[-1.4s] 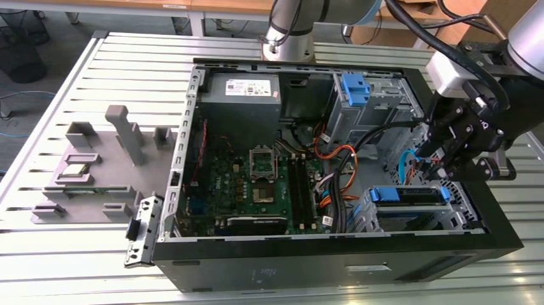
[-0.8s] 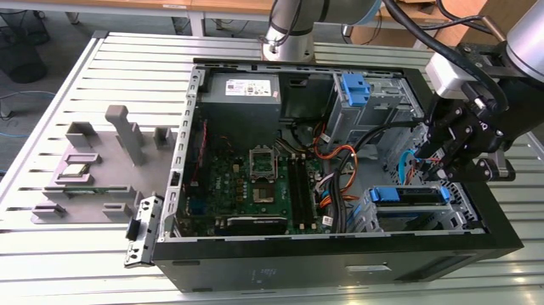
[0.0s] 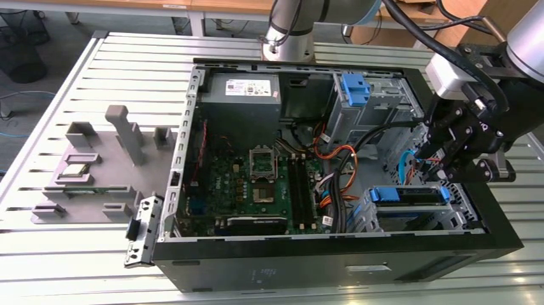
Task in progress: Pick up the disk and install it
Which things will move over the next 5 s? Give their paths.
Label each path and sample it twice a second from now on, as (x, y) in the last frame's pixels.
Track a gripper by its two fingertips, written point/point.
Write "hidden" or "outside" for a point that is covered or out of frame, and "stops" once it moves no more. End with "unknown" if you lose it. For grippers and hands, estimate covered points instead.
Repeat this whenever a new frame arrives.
gripper: (424, 157)/(433, 178) (424, 157)/(433, 178) (424, 157)/(433, 178) (425, 160)/(431, 175) (425, 160)/(431, 175) (426, 163)/(430, 173) (427, 164)/(430, 171) (427, 166)/(429, 170) stops

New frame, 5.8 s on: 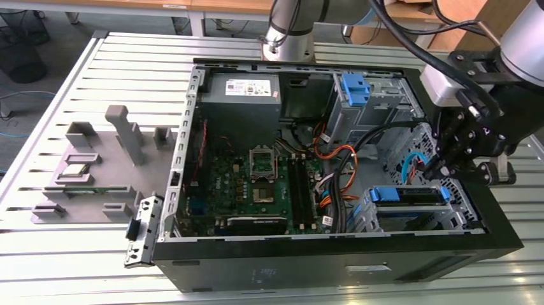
gripper: (436, 170)/(437, 174) (433, 171)/(435, 175) (427, 173)/(429, 177) (427, 176)/(428, 180) (426, 179)/(427, 183) (424, 180)/(426, 184) (423, 180)/(425, 184) (423, 180)/(425, 184) stops

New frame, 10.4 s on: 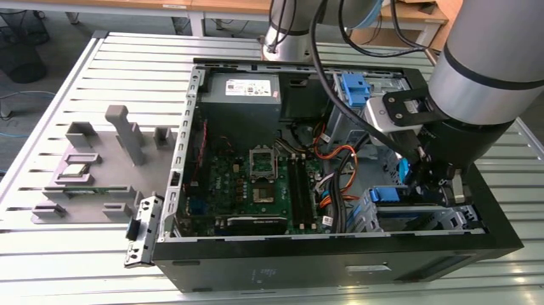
gripper: (415, 184)/(419, 193) (416, 184)/(419, 192) (418, 180)/(422, 189) (422, 176)/(426, 185) (425, 172)/(430, 181) (426, 171)/(430, 180) (424, 172)/(428, 181) (412, 173)/(416, 182) (401, 174)/(404, 183) (395, 174)/(398, 184) (396, 174)/(399, 184)

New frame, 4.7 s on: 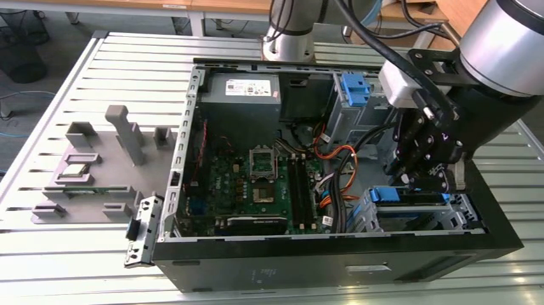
gripper: (395, 174)/(398, 184) (402, 174)/(406, 183) (414, 174)/(418, 183) (424, 174)/(428, 183) (428, 173)/(432, 182) (429, 173)/(433, 182) stops

